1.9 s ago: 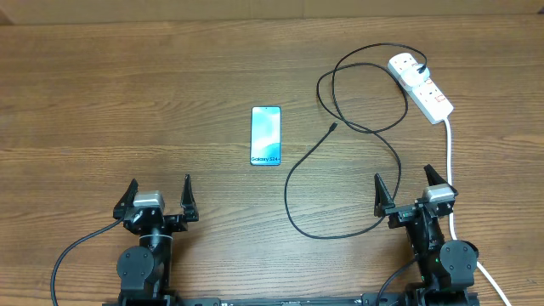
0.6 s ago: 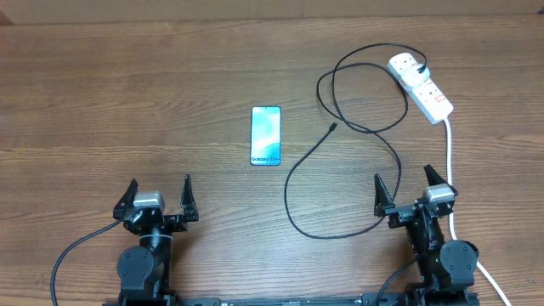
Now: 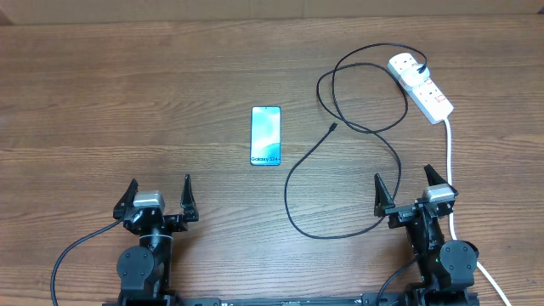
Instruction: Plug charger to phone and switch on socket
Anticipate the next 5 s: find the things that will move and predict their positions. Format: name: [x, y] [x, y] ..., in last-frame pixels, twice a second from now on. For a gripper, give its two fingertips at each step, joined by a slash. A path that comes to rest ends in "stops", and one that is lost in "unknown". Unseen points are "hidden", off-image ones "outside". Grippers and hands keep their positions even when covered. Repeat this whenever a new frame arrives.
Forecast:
robot's left gripper: [136, 182]/[183, 178] [136, 182]/[183, 178] [173, 166]/[210, 188] [139, 140]/[193, 166] [204, 97]/[241, 106] [227, 110]/[276, 110] [253, 107]/[296, 103] [254, 128]/[293, 126] [245, 132]/[283, 129] stops

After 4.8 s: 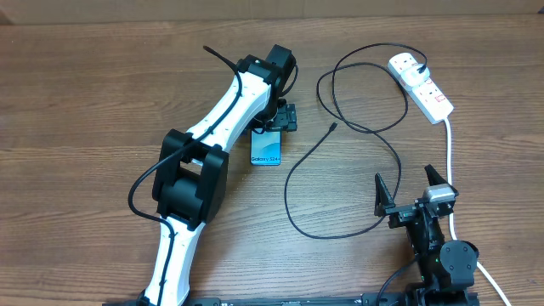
Galaxy smartphone with blue screen: [266, 135] [266, 135] [266, 135] [266, 135] [267, 135] [266, 136] [263, 135] [272, 122] [289, 99] [289, 79] [277, 73]
robot's left gripper: [248, 133]/[285, 130] [247, 133]/[285, 130] [247, 140]/[283, 139] [247, 138]/[284, 137] [252, 136]/[280, 136] [253, 136]/[278, 136] [246, 136]/[271, 134] [261, 130]/[285, 118] [286, 109]/[299, 85] [286, 90]/[289, 60] [275, 85]/[277, 55]
robot's right gripper: [381, 175]/[426, 167] [381, 175]/[426, 167] [380, 175]/[426, 167] [380, 175]/[426, 167] [380, 175]/[426, 167] [380, 175]/[426, 167] [380, 175]/[426, 167] [381, 175]/[426, 167] [358, 203]/[397, 167] [362, 170]/[399, 148] [323, 151]/[359, 149]

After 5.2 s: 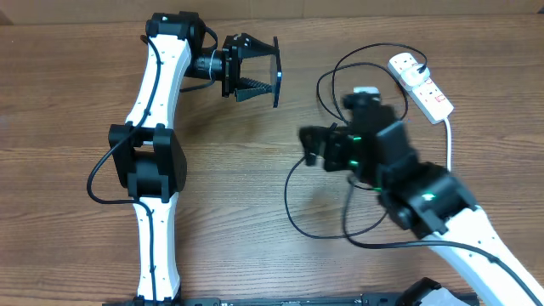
Galaxy smartphone with blue screen: [276, 72] [277, 82] [283, 86] [289, 91] [291, 91] [291, 90] [291, 89] [292, 89] [293, 90] [292, 91] [320, 80]
robot's left gripper: [275, 85]/[277, 54] [274, 93]/[281, 64] [287, 102]/[297, 75] [286, 101]/[297, 72] [286, 99]/[297, 71] [286, 99]/[297, 72] [286, 99]/[297, 72] [286, 99]/[297, 72] [289, 100]/[300, 74] [287, 102]/[302, 69] [245, 89]/[257, 63]
robot's right gripper: [303, 132]/[347, 129] [267, 111]/[314, 107] [270, 111]/[304, 111] [284, 102]/[306, 105] [287, 101]/[306, 103] [289, 100]/[305, 102] [292, 99]/[304, 101] [292, 98]/[301, 100] [294, 98]/[300, 99] [299, 101]/[300, 101] [322, 87]/[322, 87]

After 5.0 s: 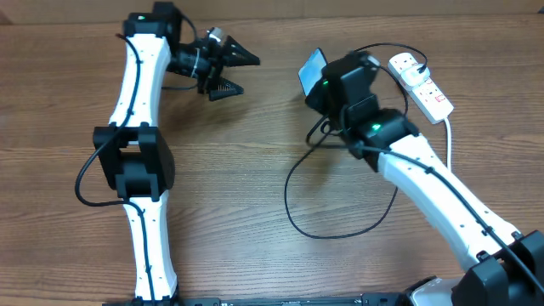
Galaxy smartphone with blue screen: [320, 80] [302, 86] [293, 85] [286, 86] [285, 87] [284, 85] [275, 84] [245, 88] [252, 88] [231, 92] [223, 89]
robot's left gripper: [245, 89]/[257, 63] [265, 82]/[271, 65] [275, 87]/[282, 66] [278, 87]/[284, 68] [282, 87]/[287, 69] [285, 83]/[287, 76] [281, 82]/[281, 82] [244, 92]/[244, 91] [255, 86]/[255, 86] [230, 93]/[230, 93] [223, 93]/[223, 93]
robot's right gripper: [322, 87]/[322, 87] [305, 92]/[305, 92] [294, 91]/[294, 91] [288, 93]/[288, 93] [288, 93]/[288, 94] [289, 90]/[289, 92] [288, 73]/[292, 106] [305, 99]/[339, 122] [308, 104]/[344, 124] [309, 122]/[331, 132] [328, 119]/[353, 131]

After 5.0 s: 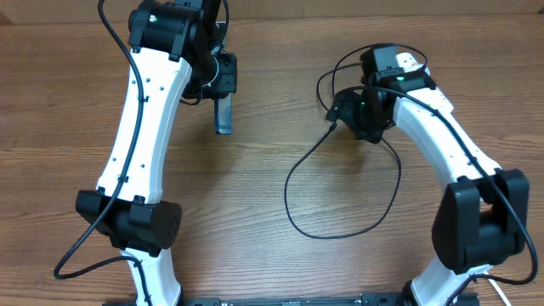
Galaxy smartphone with blue screen: [223, 89] [223, 89] [223, 89] [224, 88] [224, 88] [224, 88] [236, 71] [252, 47] [256, 42] [257, 42] [259, 45]
black charger cable plug: [332, 128] hidden hidden hidden hidden hidden hidden [292, 126] [277, 124] [277, 106] [275, 102]
robot's left gripper: [223, 93]/[223, 93] [223, 93]/[223, 93] [224, 92]/[224, 92] [224, 92]/[224, 92] [224, 92]/[224, 92] [224, 92]/[224, 92] [259, 82]/[259, 82] [257, 46]/[257, 46] [259, 40]/[260, 40] [260, 40]/[260, 40] [263, 42]/[263, 42]
robot's right gripper: [328, 119]/[353, 131] [316, 123]/[334, 131] [325, 124]/[339, 132] [327, 127]/[340, 133] [330, 129]/[336, 133] [331, 130]/[331, 130] [317, 121]/[317, 121] [293, 133]/[293, 133] [281, 133]/[281, 133] [280, 117]/[280, 117] [278, 112]/[278, 112]

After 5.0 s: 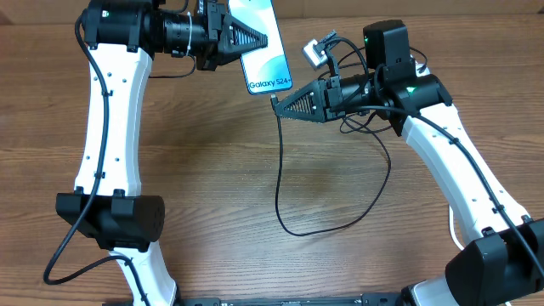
Galaxy smartphone with blue screen: [259, 45] [259, 45] [259, 44] [259, 44] [259, 43] [258, 43] [255, 43] [252, 42] [248, 41] [245, 41] [241, 41]
black charger cable plug: [275, 102] [274, 102] [273, 101] [273, 101] [272, 99] [271, 99] [269, 98] [262, 98] [260, 99] [258, 101] [257, 102]
robot's left gripper: [263, 42]/[263, 42] [263, 42]/[263, 42] [263, 42]/[263, 42] [263, 42]/[263, 42] [263, 42]/[263, 42] [262, 42]/[262, 42] [259, 42]/[259, 42] [257, 41]/[257, 41] [257, 42]/[257, 41] [245, 40]/[245, 40] [245, 40]/[245, 40]
robot's right gripper: [278, 112]/[278, 112] [274, 116]/[274, 116] [276, 113]/[276, 113] [277, 112]/[277, 112] [276, 109]/[276, 109] [276, 108]/[276, 108] [275, 105]/[275, 105] [264, 107]/[264, 107] [262, 105]/[262, 105] [267, 103]/[267, 103] [261, 110]/[261, 110]

